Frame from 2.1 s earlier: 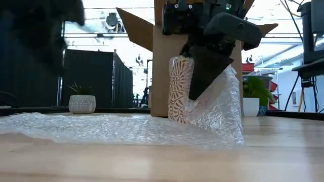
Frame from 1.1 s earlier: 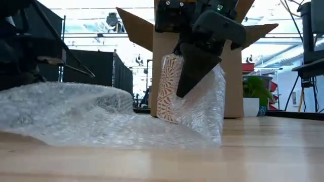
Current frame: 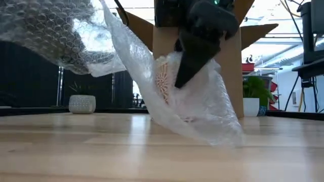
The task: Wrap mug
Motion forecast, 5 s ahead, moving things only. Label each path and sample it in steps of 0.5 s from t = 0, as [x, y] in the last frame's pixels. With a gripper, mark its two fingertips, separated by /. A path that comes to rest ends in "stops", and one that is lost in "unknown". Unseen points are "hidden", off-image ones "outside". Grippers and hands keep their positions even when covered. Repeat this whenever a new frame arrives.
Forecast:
bubble wrap sheet: [129, 71] [141, 75] [152, 79] [162, 81] [167, 81] [183, 83] [178, 83] [176, 84] [177, 85] [180, 87] [182, 89]
left gripper: [86, 72]/[90, 67] [102, 63]/[106, 59] [118, 55]/[121, 51] [135, 60]/[138, 57] [144, 62]/[147, 59] [165, 62]/[166, 59] [165, 51]/[160, 52] [163, 40]/[156, 48] [165, 62]/[161, 67] [165, 67]/[162, 71] [166, 67]/[163, 71]
right gripper: [178, 87]/[176, 81] [170, 81]/[171, 75] [163, 74]/[166, 69] [164, 73]/[168, 67] [185, 38]/[190, 29] [176, 57]/[183, 51] [172, 80]/[177, 70] [170, 89]/[175, 79] [179, 87]/[179, 77] [181, 47]/[179, 39] [176, 40]/[174, 33]

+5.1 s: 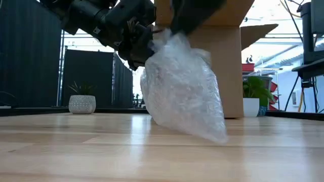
bubble wrap sheet: [182, 90] [177, 93] [174, 94] [172, 95] [172, 90] [172, 91] [174, 90] [176, 88] [179, 86] [179, 88] [180, 89]
left gripper: [166, 67]/[163, 71] [172, 67]/[166, 71] [172, 67]/[167, 71] [171, 67]/[166, 71] [171, 66]/[166, 70] [172, 65]/[167, 69] [173, 64]/[168, 68] [174, 62]/[169, 66] stops
right gripper: [175, 40]/[172, 34] [177, 65]/[175, 59] [173, 73]/[173, 66] [170, 71]/[172, 64] [174, 54]/[173, 49] [174, 82]/[176, 71] [175, 78]/[176, 67] [177, 63]/[176, 55] [178, 49]/[176, 43] [180, 66]/[178, 59] [182, 67]/[179, 60]

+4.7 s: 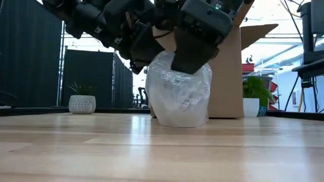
bubble wrap sheet: [179, 89] [180, 88] [180, 85] [180, 91] [182, 87] [182, 88] [182, 87] [183, 83] [182, 86] stops
right gripper: [180, 73]/[179, 66] [181, 61]/[178, 55] [178, 53]/[174, 45] [183, 84]/[178, 70] [188, 53]/[189, 47] [189, 72]/[184, 56] [190, 64]/[185, 50] [192, 45]/[188, 38] [208, 59]/[204, 53] [178, 42]/[186, 55] [173, 44]/[181, 55]

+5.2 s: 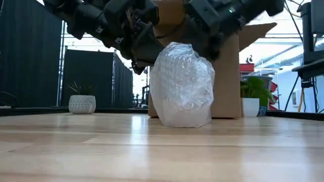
orange patterned mug: [181, 92] [181, 91] [180, 95] [178, 95] [176, 91] [173, 87] [175, 91] [175, 91] [176, 92] [176, 91] [178, 91]
bubble wrap sheet: [182, 86] [182, 85] [185, 95] [181, 98] [171, 92] [161, 86] [150, 86] [157, 88] stops
left gripper: [178, 62]/[172, 66] [176, 62]/[170, 66] [168, 71]/[163, 76] [166, 72]/[161, 78] [170, 63]/[164, 70] [175, 55]/[167, 62] [188, 55]/[175, 61] [188, 54]/[175, 61] [188, 54]/[175, 61] [185, 53]/[171, 60] [174, 50]/[152, 57]
right gripper: [171, 44]/[178, 56] [189, 47]/[196, 52] [201, 57]/[210, 64] [201, 71]/[212, 80] [198, 85]/[208, 94] [194, 100]/[205, 108] [195, 99]/[204, 108] [218, 64]/[225, 73] [188, 38]/[197, 55] [186, 61]/[194, 69] [175, 65]/[182, 72]

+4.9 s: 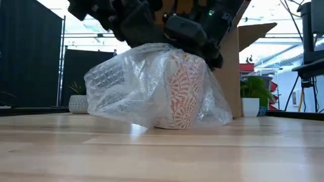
bubble wrap sheet: [157, 87] [159, 85] [161, 83] [163, 82] [169, 82] [173, 84] [175, 85] stops
left gripper: [176, 51]/[154, 57] [165, 48]/[144, 58] [154, 45]/[135, 60] [146, 45]/[128, 61] [148, 53]/[136, 63] [150, 59]/[140, 66] [151, 63]/[142, 70] stops
right gripper: [175, 65]/[182, 72] [174, 65]/[182, 73] [174, 66]/[181, 73] [173, 67]/[180, 74] [172, 68]/[179, 75] [176, 65]/[183, 71] [180, 61]/[188, 66] [180, 51]/[188, 55] [178, 28]/[184, 32] [172, 38]/[182, 50] [168, 43]/[180, 51]

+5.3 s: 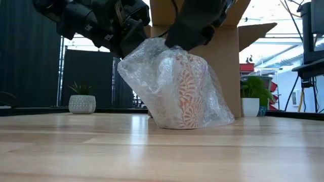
orange patterned mug: [181, 92] [181, 92] [182, 92] [181, 92] [181, 92] [182, 92] [182, 91] [183, 91] [184, 91] [187, 92] [189, 93]
bubble wrap sheet: [175, 85] [174, 85] [177, 83] [175, 85] [175, 85] [175, 85] [176, 85] [184, 86] [189, 87] [190, 87] [191, 86]
left gripper: [151, 63]/[142, 70] [151, 63]/[142, 70] [152, 63]/[143, 70] [151, 63]/[142, 70] [141, 76]/[133, 79] [132, 89]/[124, 89] [129, 94]/[122, 91] [152, 69]/[144, 68] [167, 55]/[160, 56] [172, 57]/[166, 59] [177, 60]/[171, 62]
right gripper: [166, 45]/[179, 52] [166, 50]/[179, 54] [191, 62]/[189, 50] [175, 73]/[176, 55] [174, 80]/[175, 59] [174, 87]/[173, 63] [174, 93]/[172, 66] [176, 95]/[174, 69] [178, 86]/[175, 65] [180, 63]/[176, 51] [182, 39]/[176, 36]

